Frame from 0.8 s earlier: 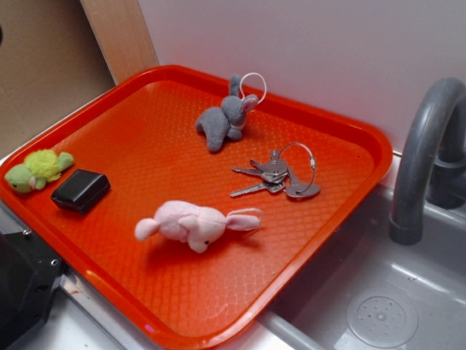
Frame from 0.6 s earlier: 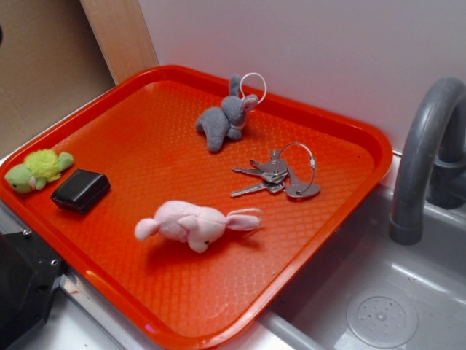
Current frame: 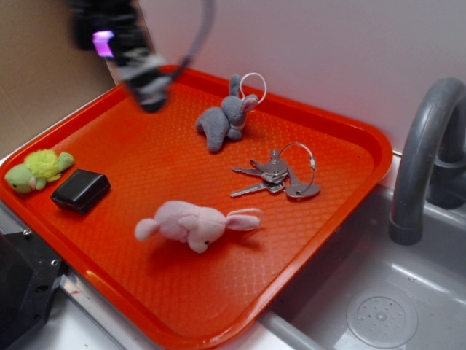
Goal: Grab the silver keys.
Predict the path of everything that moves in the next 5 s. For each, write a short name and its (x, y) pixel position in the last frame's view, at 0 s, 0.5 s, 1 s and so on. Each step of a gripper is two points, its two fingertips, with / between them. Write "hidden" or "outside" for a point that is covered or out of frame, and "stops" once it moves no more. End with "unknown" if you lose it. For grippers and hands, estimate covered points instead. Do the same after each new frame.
robot's right gripper: (123, 54)/(151, 89) (302, 72)/(310, 118) (345, 68)/(326, 108) (329, 88)/(305, 120) (320, 107)/(294, 138) (322, 131)/(294, 159) (317, 148)/(286, 176) (321, 150)/(286, 184) (322, 152)/(285, 189) (317, 127)/(274, 170) (327, 111)/(287, 150)

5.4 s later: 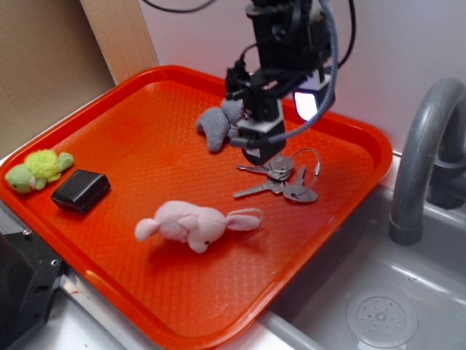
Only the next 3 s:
silver keys on a wire ring: (281, 179) (281, 179) (281, 179) (281, 180) (282, 185) (242, 155) (159, 69)
robot's right gripper: (328, 120)/(289, 154) (340, 139)/(303, 170) (344, 153)/(307, 183) (341, 161)/(313, 185) (334, 168)/(321, 179) (262, 106)/(257, 118) outside/(144, 9)

